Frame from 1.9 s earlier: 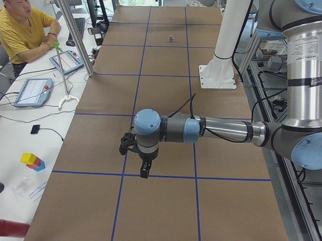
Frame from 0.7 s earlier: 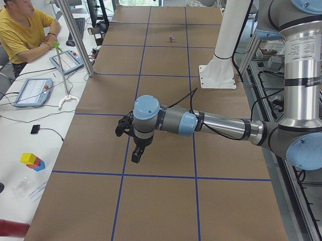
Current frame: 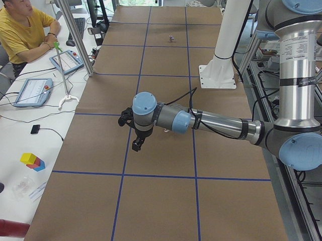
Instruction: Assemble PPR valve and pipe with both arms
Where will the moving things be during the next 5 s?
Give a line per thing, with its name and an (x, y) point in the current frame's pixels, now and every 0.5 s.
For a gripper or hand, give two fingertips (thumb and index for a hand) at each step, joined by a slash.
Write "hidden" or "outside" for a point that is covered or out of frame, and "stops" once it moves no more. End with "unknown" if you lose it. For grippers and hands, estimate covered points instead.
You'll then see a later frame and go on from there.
white PPR valve: (167, 126) (167, 126) (167, 126) (167, 126) (167, 126) (167, 126) (167, 125) (167, 125) (167, 125) (166, 110) (164, 95)
hand on the left: (54, 39)/(58, 42) (54, 39)/(58, 42) (54, 39)/(58, 42) (54, 39)/(58, 42) (54, 39)/(58, 42) (54, 39)/(58, 42) (54, 39)/(58, 42) (54, 39)/(58, 42) (54, 39)/(58, 42) (43, 29)/(46, 28) (31, 17)/(33, 12)
robot's left gripper: (139, 148)/(149, 134) (146, 136)/(154, 123) (155, 126)/(159, 114) (163, 127)/(166, 115) (166, 129)/(169, 118) (167, 130)/(169, 118) (167, 130)/(169, 119) (167, 130)/(169, 121) (167, 128)/(169, 122) (166, 120)/(167, 115) (164, 96)/(165, 91)

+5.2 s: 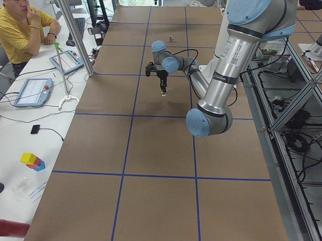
white PPR valve: (164, 90) (162, 80) (161, 72) stops
hand on the left: (28, 14)/(29, 8) (27, 15)/(29, 9) (27, 16)/(28, 10) (25, 16)/(26, 10) (23, 16)/(24, 9) (20, 16)/(19, 9) (17, 17)/(13, 10) (13, 18)/(7, 12) stops
robot's left gripper: (165, 89)/(165, 85) (162, 76)/(162, 72) (162, 72)/(162, 69) (163, 72)/(163, 68) (163, 72)/(163, 68) (163, 72)/(163, 68) (163, 69)/(163, 62) (165, 70)/(166, 61) (161, 82)/(166, 74) (153, 98)/(161, 90) (151, 103)/(160, 94)
robot's right gripper: (156, 5)/(155, 1) (156, 5)/(155, 1) (156, 5)/(155, 1) (156, 5)/(155, 1) (156, 5)/(155, 1) (156, 5)/(155, 1) (156, 5)/(155, 1) (154, 7)/(154, 3) (154, 15)/(155, 11) (162, 21)/(163, 18) (169, 31)/(170, 26)

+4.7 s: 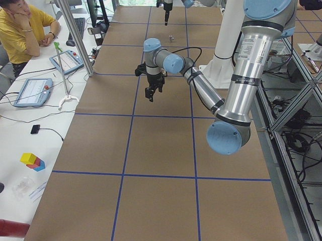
small metal pipe fitting: (171, 38) (171, 38) (171, 38) (171, 38) (171, 38) (171, 38) (169, 39) (164, 40) (159, 41) (159, 46) (159, 52)
robot's left gripper: (152, 102)/(160, 93) (151, 103)/(160, 95) (151, 103)/(160, 95) (151, 103)/(160, 95) (151, 103)/(160, 94) (151, 103)/(160, 94) (151, 103)/(160, 94) (151, 103)/(160, 94) (143, 110)/(151, 101) (125, 139)/(136, 126) (126, 165)/(136, 149)
robot's right gripper: (166, 26)/(167, 21) (171, 34)/(172, 29) (170, 38)/(171, 33) (169, 40)/(169, 36) (169, 40)/(169, 36) (169, 39)/(169, 37) (169, 38)/(169, 36) (162, 38)/(162, 37) (156, 41)/(157, 39) (156, 45)/(157, 43) (156, 48)/(158, 47)

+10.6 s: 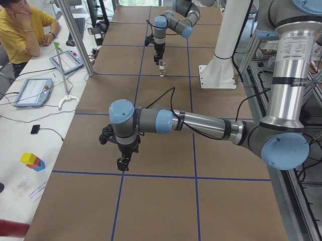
hand on the left: (13, 18)/(7, 11) (13, 18)/(7, 11) (13, 18)/(8, 11) (13, 18)/(9, 12) (13, 18)/(10, 13) (13, 18)/(11, 15) (14, 19)/(14, 15) (17, 19)/(18, 14) (19, 19)/(22, 14) (21, 19)/(23, 13) (23, 19)/(25, 13)
robot's left gripper: (127, 169)/(136, 153) (128, 173)/(137, 156) (131, 179)/(139, 162) (137, 177)/(141, 159) (132, 175)/(136, 157) (132, 178)/(137, 159) (135, 180)/(139, 161) (141, 184)/(145, 165) (141, 184)/(144, 165) (149, 191)/(152, 172) (151, 190)/(154, 171)
robot's right gripper: (156, 64)/(160, 59) (153, 61)/(157, 55) (143, 46)/(146, 39) (139, 25)/(140, 20) (144, 10)/(143, 5) (152, 5)/(151, 1) (161, 6)/(161, 2) stops

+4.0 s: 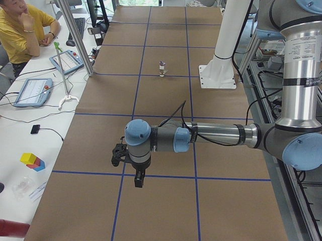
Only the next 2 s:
robot's left gripper: (141, 184)/(145, 165) (149, 191)/(152, 172) (151, 190)/(154, 171) stops

